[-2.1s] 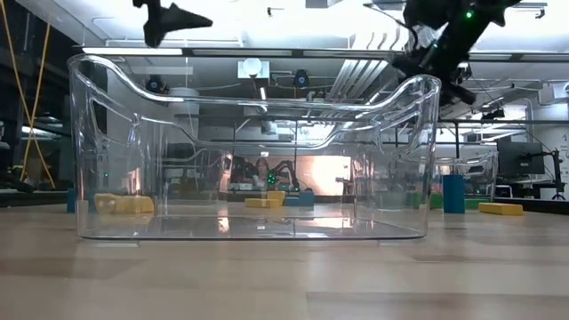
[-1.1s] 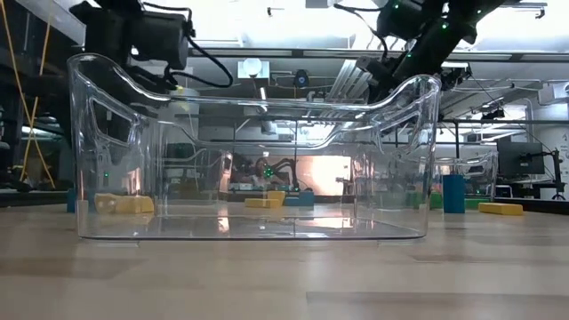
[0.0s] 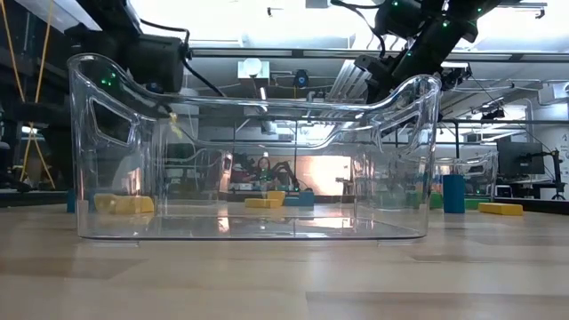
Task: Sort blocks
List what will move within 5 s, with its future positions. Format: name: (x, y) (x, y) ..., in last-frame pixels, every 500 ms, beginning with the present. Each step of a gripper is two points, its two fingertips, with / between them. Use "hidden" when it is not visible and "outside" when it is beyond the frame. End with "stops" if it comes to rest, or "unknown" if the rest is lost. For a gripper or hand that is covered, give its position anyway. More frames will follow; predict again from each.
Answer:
small blue block: (74, 201) (74, 201) (74, 201) (74, 201) (74, 201) (100, 182) (153, 147) (166, 160) (153, 192) stops
robot's left gripper: (103, 185)/(74, 187) (89, 205)/(57, 208) (112, 202)/(84, 204) (112, 202)/(85, 204) (107, 201)/(81, 203) (85, 193)/(73, 193) (193, 130)/(192, 130) (175, 129)/(183, 133) (187, 82)/(191, 57) outside outside

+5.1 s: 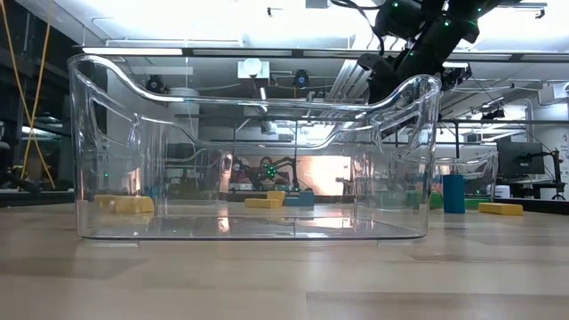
long blue block: hidden hidden hidden (150, 54) (172, 113) (184, 180) (186, 194) stops
blue cylinder block: (453, 194) (453, 194) (453, 194) (453, 194) (453, 194) (453, 194) (453, 194) (453, 194) (453, 194) (452, 192) (347, 98)
robot's left gripper: outside outside outside (100, 68)/(106, 63) (169, 117)/(172, 118) (174, 143)/(180, 144) (208, 110)/(217, 101) (236, 25)/(238, 5) outside outside outside
robot's right gripper: (363, 128)/(377, 138) (363, 128)/(378, 139) (364, 128)/(379, 139) (363, 127)/(378, 139) (333, 86)/(347, 106) (331, 69)/(346, 91) (341, 55)/(354, 74) (451, 137)/(475, 140) (441, 181)/(466, 183) (440, 196)/(457, 196) (342, 92)/(353, 101)

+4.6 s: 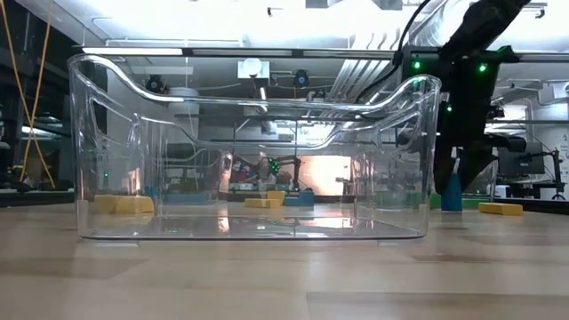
blue cylinder block: (452, 192) (321, 75) (212, 108) (208, 148) (205, 188) stops
blue cube block: (306, 198) (306, 198) (306, 198) (306, 198) (306, 198) (306, 198) (306, 198) (271, 171) (227, 136) (196, 151) (190, 189)
robot's right gripper: (440, 194)/(455, 194) (311, 70)/(320, 80) (210, 93)/(219, 102) (200, 95)/(220, 111) (293, 139)/(306, 142) (304, 190)/(310, 188) (309, 207)/(308, 201) (306, 185)/(306, 183) (228, 112)/(234, 117) (200, 107)/(219, 118) (261, 123)/(278, 127)

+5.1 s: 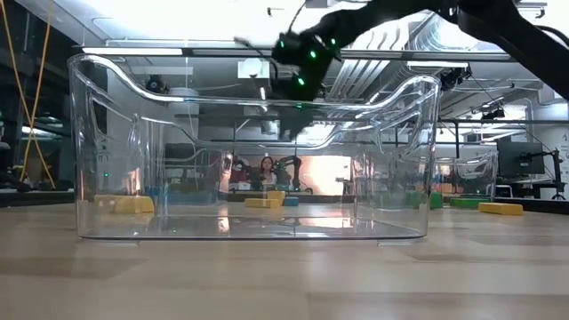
long blue block: (291, 201) (291, 201) (291, 201) (294, 201) (285, 203) (273, 206) (266, 208) stops
robot's left gripper: outside outside outside outside outside outside outside outside (230, 93)/(220, 84) (255, 176)/(243, 178) (252, 206)/(241, 209)
robot's right gripper: (279, 138)/(289, 140) (294, 184)/(294, 184) (291, 187)/(291, 187) (292, 199)/(292, 199) (317, 206)/(317, 206) (303, 210)/(303, 210) (275, 195)/(275, 195) (295, 114)/(295, 114) (390, 72)/(390, 72) (414, 85)/(414, 85) (401, 76)/(401, 76)

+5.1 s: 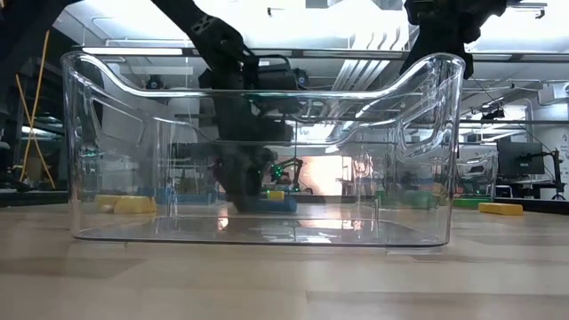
long blue block: (265, 205) (263, 207) (228, 116) (178, 136) (180, 154) (181, 173) (183, 191) stops
robot's left gripper: (253, 207)/(241, 210) (244, 208)/(240, 209) (220, 115)/(220, 115) (162, 136)/(167, 137) (195, 94)/(206, 82) (218, 54)/(223, 32) (222, 49)/(228, 28) (223, 48)/(228, 27) (223, 48)/(228, 26) (227, 22)/outside (217, 9)/outside
robot's right gripper: (401, 76)/(401, 76) (400, 76)/(400, 76) (379, 61)/(379, 61) (373, 61)/(373, 61) (373, 53)/(375, 61) outside outside outside outside outside (319, 25)/(323, 38)

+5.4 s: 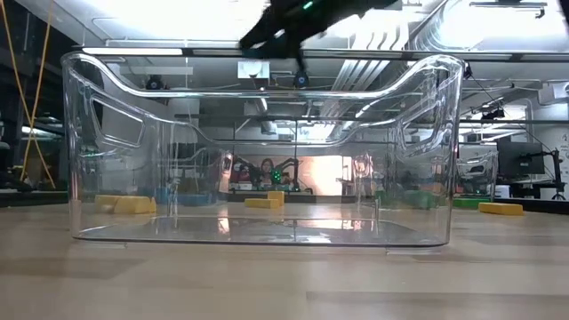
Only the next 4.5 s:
small blue block: (246, 51) (206, 135) (181, 187) stops
robot's right gripper: (242, 44)/(248, 54) (187, 104)/(197, 114) (203, 81)/(218, 95) (284, 103)/(287, 111) (395, 111)/(399, 122) outside outside outside outside outside

